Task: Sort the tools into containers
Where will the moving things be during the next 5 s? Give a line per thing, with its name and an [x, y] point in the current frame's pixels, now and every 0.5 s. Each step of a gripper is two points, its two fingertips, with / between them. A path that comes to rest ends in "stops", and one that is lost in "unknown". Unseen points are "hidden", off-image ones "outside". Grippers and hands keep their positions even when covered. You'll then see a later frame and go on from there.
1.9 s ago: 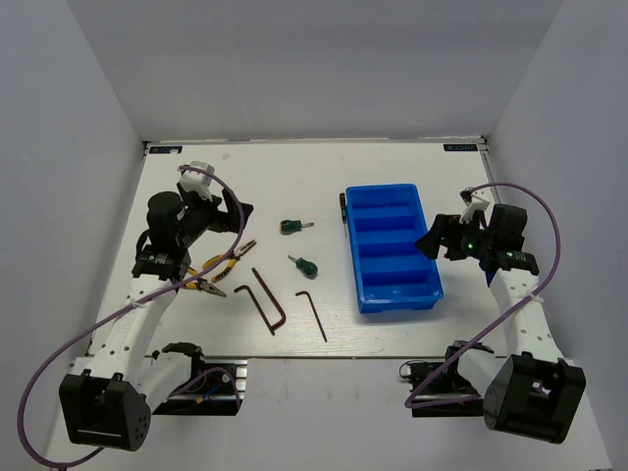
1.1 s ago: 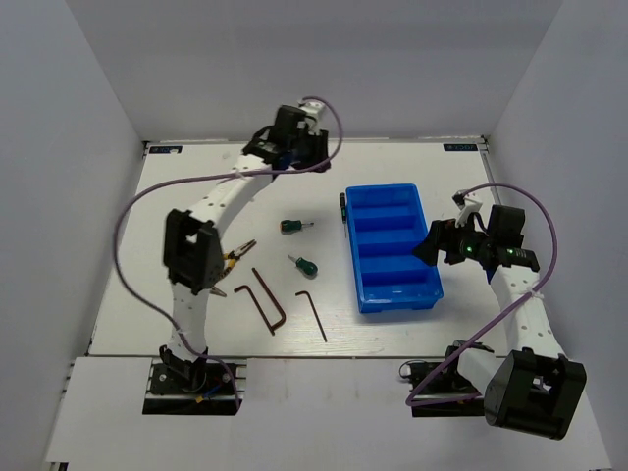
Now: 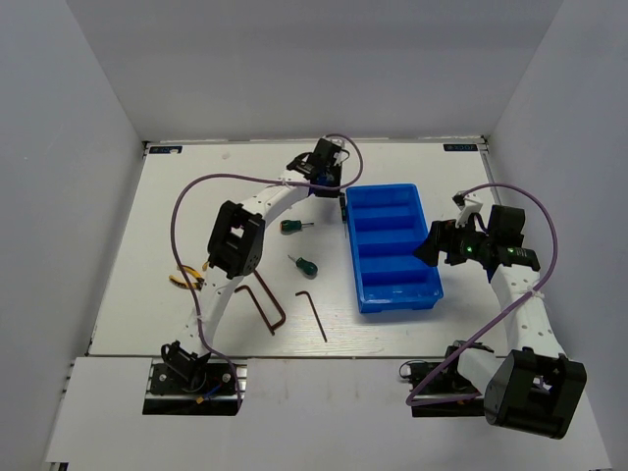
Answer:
thin black precision screwdriver: [343, 210] [343, 210] [343, 210] [343, 210] [336, 212] [324, 213] [318, 216] [316, 218] [315, 218] [315, 210] [323, 186]
stubby green screwdriver with orange cap: [293, 227] [293, 227] [293, 227] [293, 227] [293, 227] [293, 227] [293, 227] [293, 227] [288, 227] [274, 229] [274, 229]
robot's left gripper: [337, 195]/[337, 195] [347, 192]/[347, 192] [351, 193]/[351, 193] [349, 199]/[349, 199] [343, 206]/[343, 206] [334, 196]/[335, 196] [310, 201]/[319, 200] [305, 211]/[314, 211] [307, 211]/[314, 210] [312, 209]/[317, 209] [324, 169]/[328, 169]

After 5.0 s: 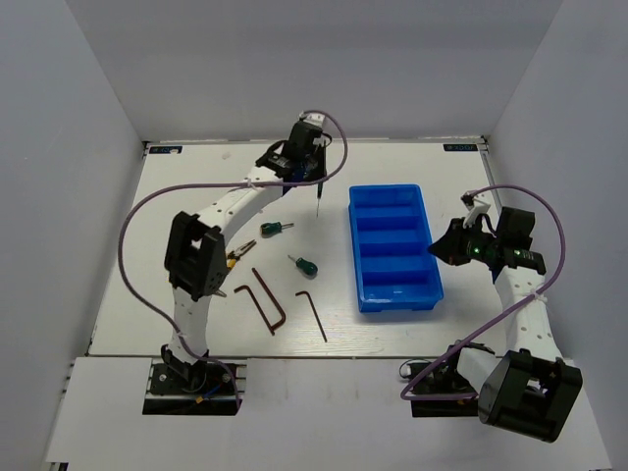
thin black precision screwdriver: [320, 186] [378, 177] [387, 180] [384, 187] hidden hidden hidden hidden hidden hidden hidden
stubby green screwdriver with orange cap: [274, 229] [274, 229] [274, 229] hidden hidden [274, 229] [269, 229] [259, 230] stops
robot's left gripper: [321, 174]/[326, 174] [382, 169]/[384, 172] [394, 175]/[395, 179] [388, 185]/[390, 189] [383, 182]/[389, 192] [285, 180]/[314, 182] [268, 224]/[275, 228] [260, 220]/[274, 230] [256, 214]/[272, 232] [254, 210]/[267, 231] [253, 219]/[264, 236]
robot's right gripper: [428, 248]/[431, 247] [423, 251]/[423, 251] [419, 251]/[419, 251] [418, 253]/[422, 249] [419, 254]/[424, 249] [421, 246]/[429, 241] [423, 253]/[426, 251] stops

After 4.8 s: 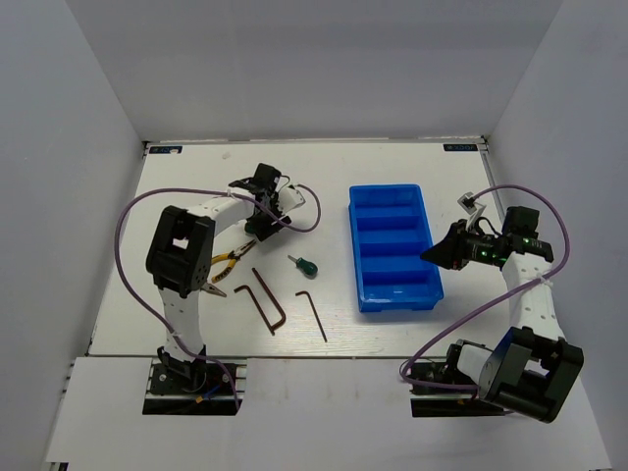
stubby green screwdriver with orange cap: [259, 228] [260, 226] [268, 221] [331, 200] [371, 211] [379, 219] [392, 228] [400, 234] [400, 235] hidden hidden
robot's left gripper: [252, 218]/[264, 237] [258, 224]/[262, 231] [268, 220]/[274, 226] [345, 191]/[348, 199] [384, 214]/[386, 220] [390, 218]/[393, 224] [390, 214]/[395, 224] [359, 208]/[364, 210] [302, 247]/[314, 241] [264, 221]/[297, 223] [183, 239]/[217, 224]
robot's right gripper: [421, 254]/[423, 253] [420, 254]/[423, 253] [418, 256]/[426, 251] [424, 252]/[424, 252] [428, 250]/[428, 250] [430, 248]/[431, 248] [429, 249]/[435, 246] [432, 247]/[435, 246] [435, 244]/[435, 244] [400, 240]/[413, 227] [315, 271]/[326, 251]

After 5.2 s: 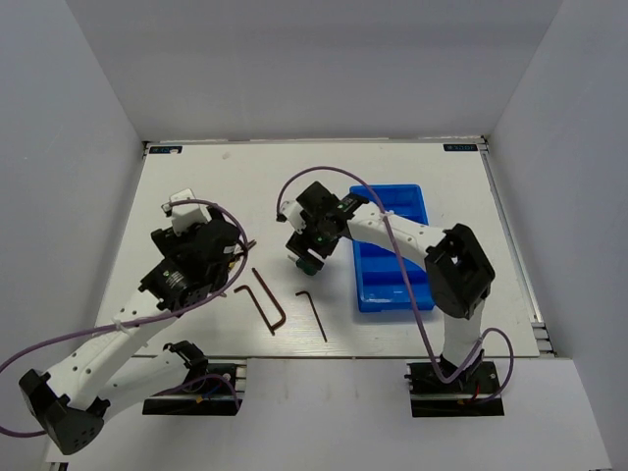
stubby green screwdriver: [305, 266] [305, 266] [305, 266] [306, 266] hidden hidden hidden [377, 235] stops
robot's left gripper: [177, 239]/[212, 224] [166, 244]/[202, 228] [172, 241]/[208, 228] [218, 234]/[229, 234] [251, 248]/[261, 251] [252, 250]/[265, 254] [256, 253]/[277, 262] [267, 265]/[285, 275] [262, 271]/[266, 271] [263, 294]/[274, 287] [267, 299]/[275, 293]
robot's right gripper: [310, 267]/[321, 247] [299, 274]/[310, 256] [304, 272]/[310, 263] [298, 262]/[303, 251] [375, 219]/[380, 206] [391, 230]/[392, 218] [387, 235]/[387, 223] [389, 236]/[390, 217] [393, 207]/[402, 197] [389, 231]/[390, 230] [393, 233]/[395, 233]

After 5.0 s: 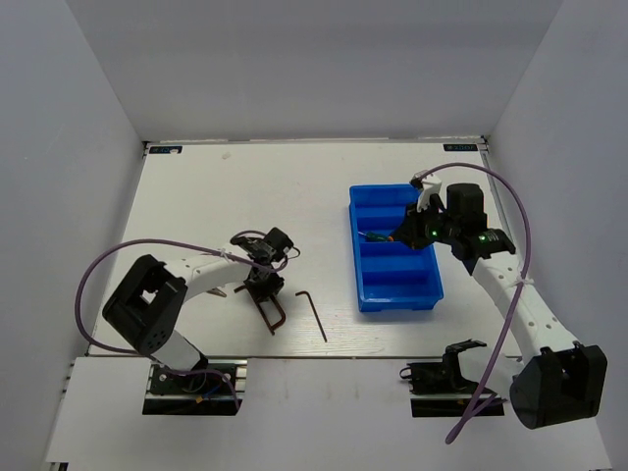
large brown hex key: [271, 299] [272, 299] [274, 298] [317, 246] [369, 214] [390, 224] [396, 235] [394, 242] [394, 257] stops
robot's left gripper: [267, 299]/[275, 293] [269, 299]/[274, 296] [272, 295]/[274, 294] [295, 245]/[298, 245] [381, 206]/[382, 208] [396, 231]/[396, 233] [400, 239]/[401, 241] [395, 239]/[396, 241] [390, 248]/[393, 253] [375, 228]/[375, 228] [246, 300]/[258, 295]
robot's right gripper: [393, 233]/[395, 233] [398, 230]/[399, 230] [399, 230]/[401, 229] [398, 230]/[408, 226] [440, 217]/[440, 217] [453, 216]/[453, 216] [453, 216]/[453, 216] [453, 216]/[453, 216] [453, 216]/[453, 216] [440, 219]/[457, 217] [410, 235]/[418, 232]

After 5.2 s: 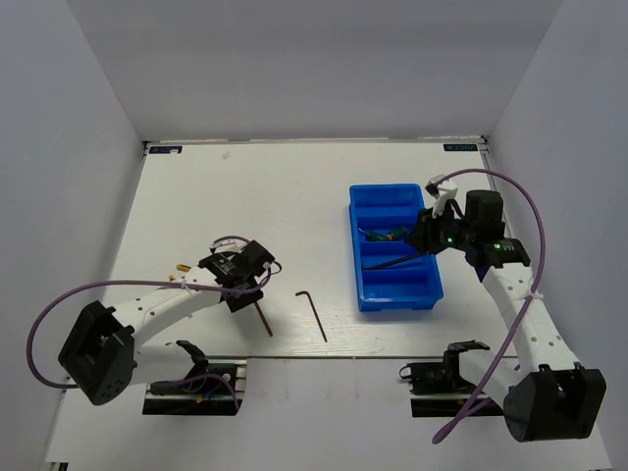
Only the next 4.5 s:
medium brown hex key: [256, 306] [257, 305] [261, 303] [277, 294] [325, 251] [380, 222] [391, 241] [392, 260] stops
robot's left gripper: [242, 304]/[253, 299] [253, 304]/[261, 301] [261, 302]/[263, 301] [271, 294]/[273, 293] [338, 245]/[339, 246] [386, 229]/[387, 231] [395, 238]/[396, 239] [394, 238]/[394, 239] [278, 201]/[298, 202] [196, 252]/[223, 244]
robot's right gripper: [405, 238]/[412, 234] [404, 238]/[411, 235] [405, 237]/[412, 234] [406, 236]/[413, 233] [409, 234]/[415, 232] [428, 228]/[428, 228] [429, 228]/[429, 228] [426, 229]/[426, 229] [357, 271]/[358, 268] [306, 299]/[312, 291]

